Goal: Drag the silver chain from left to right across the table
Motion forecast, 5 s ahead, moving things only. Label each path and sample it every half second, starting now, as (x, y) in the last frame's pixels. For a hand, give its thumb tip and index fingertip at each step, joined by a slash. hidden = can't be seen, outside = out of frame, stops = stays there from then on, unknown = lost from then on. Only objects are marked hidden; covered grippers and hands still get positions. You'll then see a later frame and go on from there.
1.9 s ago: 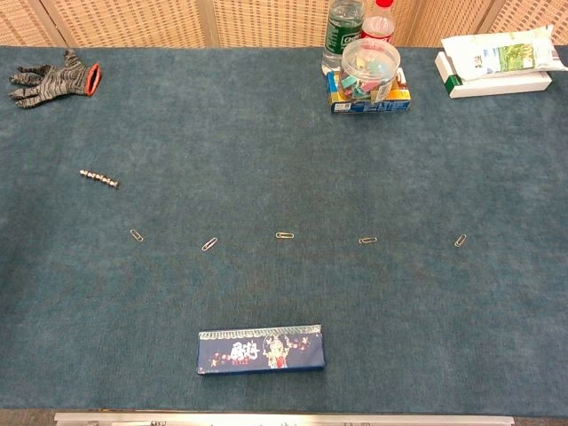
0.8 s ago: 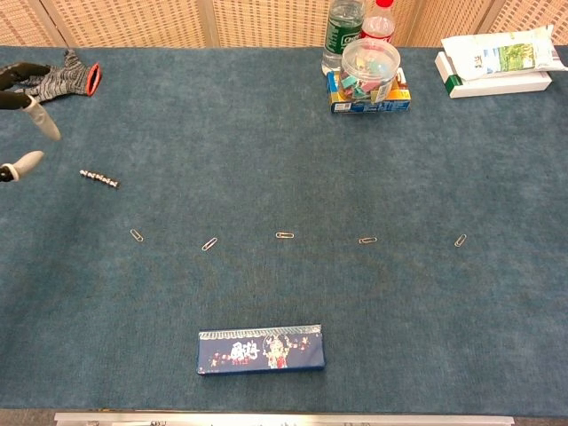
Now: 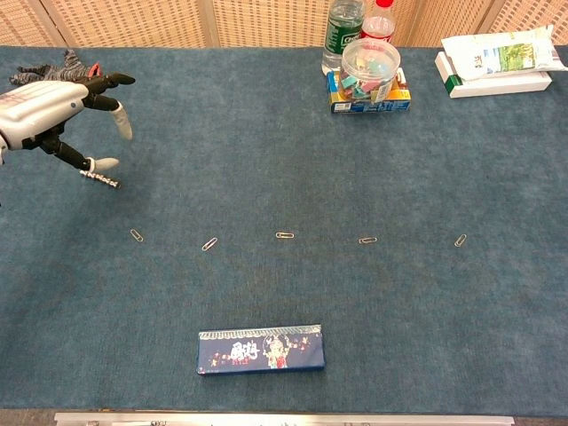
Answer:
left robot hand: (116, 162)/(129, 137) (118, 172)/(129, 149) (114, 179)/(123, 159) (100, 181)/(110, 161) (94, 185)/(105, 166) (93, 182)/(102, 167) (92, 181)/(98, 169) (92, 181)/(96, 171) (91, 181)/(92, 173) stops

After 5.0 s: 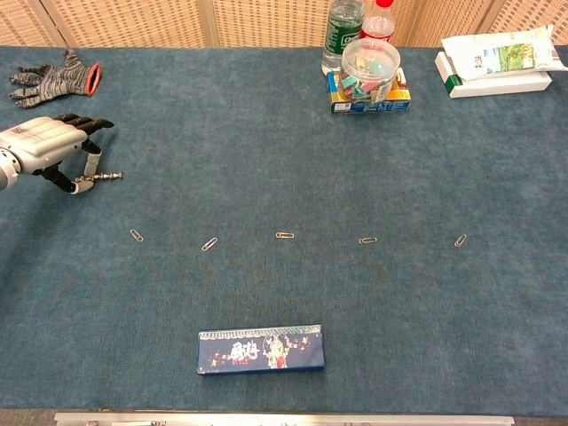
silver bead chain: (99, 177) (96, 173) (91, 168) (85, 172) (86, 197) (96, 221) (106, 228) (118, 215) (144, 178) (189, 143) (237, 142)
metal paper clip: (137, 235) (137, 235) (137, 235) (137, 235) (137, 235) (134, 235) (135, 233) (147, 220) (172, 183) (214, 149) (260, 151)
left robot hand: (92, 183)/(89, 176) (88, 178)/(83, 172) (83, 171)/(78, 166) (76, 176)/(72, 170) (77, 201)/(72, 195) (87, 224)/(82, 217) (97, 232)/(93, 225) (109, 219)/(104, 212) (134, 180)/(129, 174) (180, 144)/(175, 137) (230, 143)/(225, 136)

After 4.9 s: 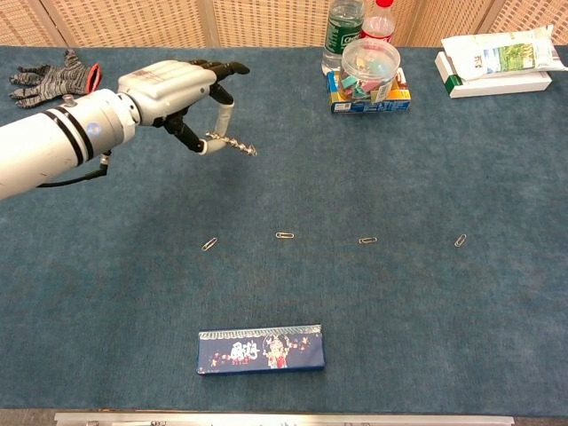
silver bead chain: (231, 142) (262, 144) (279, 159) (277, 178) stops
metal paper clip: (254, 150) (283, 153) (293, 171) (281, 197) stops
left robot hand: (224, 143)/(218, 136) (256, 144)/(251, 137) (269, 150)/(279, 118) (222, 154)/(256, 77) (110, 155)/(134, 75) (3, 170)/(14, 96) outside outside outside outside outside
right robot hand: outside outside outside outside outside outside outside (529, 123)/(508, 72) (477, 104)/(449, 79) (411, 96)/(378, 100) (364, 111)/(335, 123)

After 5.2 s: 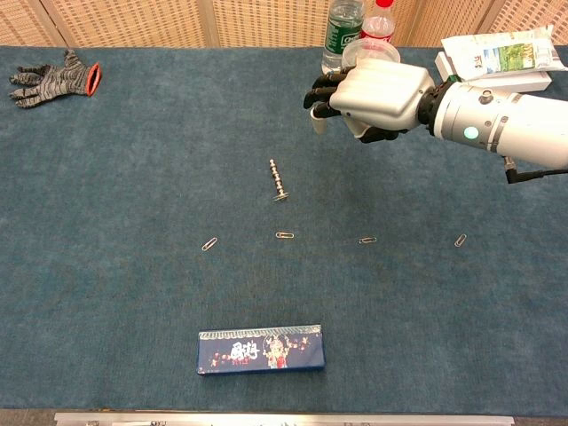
right robot hand: (346, 118)/(320, 131) (323, 123)/(301, 137) (308, 126)/(288, 139) (293, 138)/(275, 149) (281, 143)/(264, 157) (284, 140)/(269, 155) (280, 142)/(266, 157) (277, 147)/(264, 162) (280, 150)/(271, 165) (288, 146)/(291, 163) (282, 151)/(286, 168)

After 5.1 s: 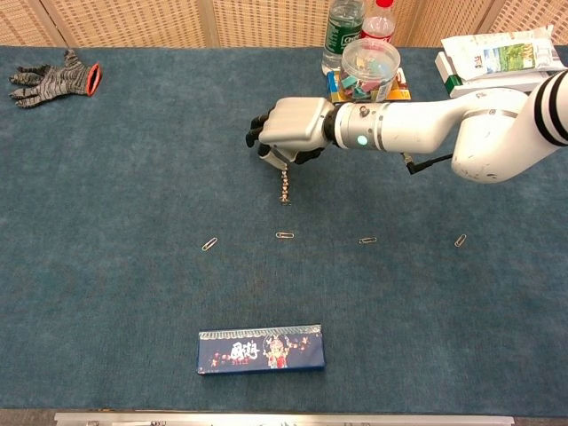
metal paper clip: (285, 202) (285, 202) (277, 201) (279, 201) (278, 201) (278, 200) (278, 200) (278, 200) (278, 200) (278, 200) (271, 191)
right robot hand: (281, 152)/(285, 169) (280, 153)/(283, 169) (280, 154)/(283, 170) (283, 151)/(286, 167) (282, 155)/(286, 170) (286, 152)/(292, 167) (286, 152)/(289, 165) (286, 155)/(287, 167) (296, 154)/(301, 166) (294, 153)/(300, 166) (290, 156)/(294, 170)

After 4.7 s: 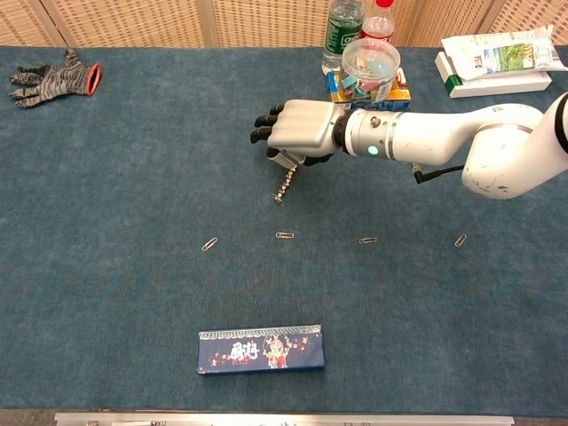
metal paper clip: (278, 200) (266, 185) (260, 181) stops
right robot hand: (288, 154)/(294, 168) (291, 157)/(294, 171) (295, 151)/(295, 165) (306, 133)/(299, 148) (319, 122)/(309, 138) (328, 120)/(315, 137) (319, 130)/(311, 145) (319, 171)/(298, 137) (310, 177)/(288, 141) (302, 182)/(278, 145) (297, 181)/(271, 145)

